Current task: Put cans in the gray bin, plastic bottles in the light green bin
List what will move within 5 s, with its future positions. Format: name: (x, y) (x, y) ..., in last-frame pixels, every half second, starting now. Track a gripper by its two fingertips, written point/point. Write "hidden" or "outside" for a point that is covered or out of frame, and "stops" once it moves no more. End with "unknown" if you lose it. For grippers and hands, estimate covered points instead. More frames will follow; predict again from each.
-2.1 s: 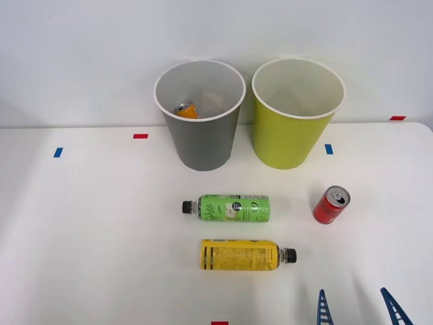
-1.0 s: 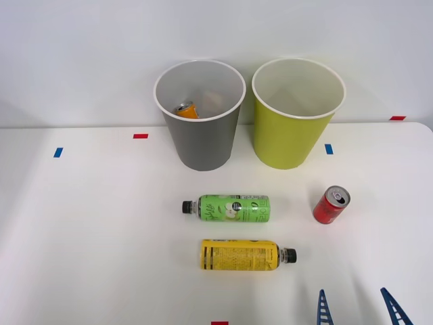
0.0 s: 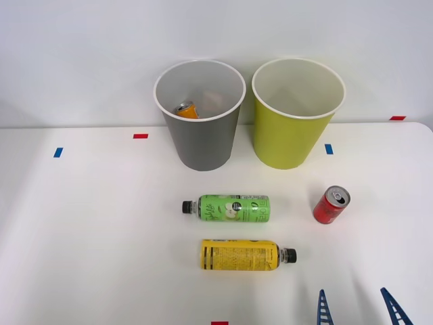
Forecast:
red soda can: (332, 204) (332, 204) (332, 204) (332, 204) (332, 204) (332, 204) (335, 204) (336, 203) (333, 204) (330, 196) (321, 165)
robot's right gripper: (326, 292)/(382, 291) (326, 292)/(382, 291) (321, 294)/(377, 292) (317, 255)/(369, 255) (312, 223)/(358, 224) (314, 197)/(355, 198) (315, 190)/(353, 191) (331, 187)/(337, 187) (330, 189)/(331, 189) (325, 183)/(327, 183) (316, 147)/(317, 146)

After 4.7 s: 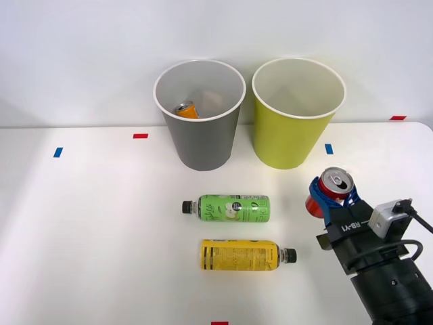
red soda can: (329, 193) (316, 150) (291, 112) (245, 83) (206, 63) hidden hidden hidden hidden hidden hidden
orange can: (188, 114) (188, 114) (188, 114) (188, 114) (188, 114) (195, 114) (203, 115) (212, 116) (218, 116) hidden hidden
robot's right gripper: (324, 174)/(325, 174) (313, 130)/(314, 130) (288, 88)/(289, 88) (238, 62)/(239, 62) (195, 45)/(196, 45) (190, 34)/(193, 34) (166, 43)/(205, 36) (203, 68)/(244, 58) (264, 123)/(308, 110) (308, 179)/(353, 172) (323, 216)/(369, 213)

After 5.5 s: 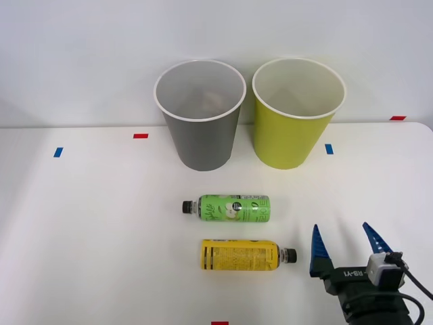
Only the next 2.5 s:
robot's right gripper: (319, 226)/(363, 225) (316, 240)/(362, 236) (314, 274)/(361, 269) stops

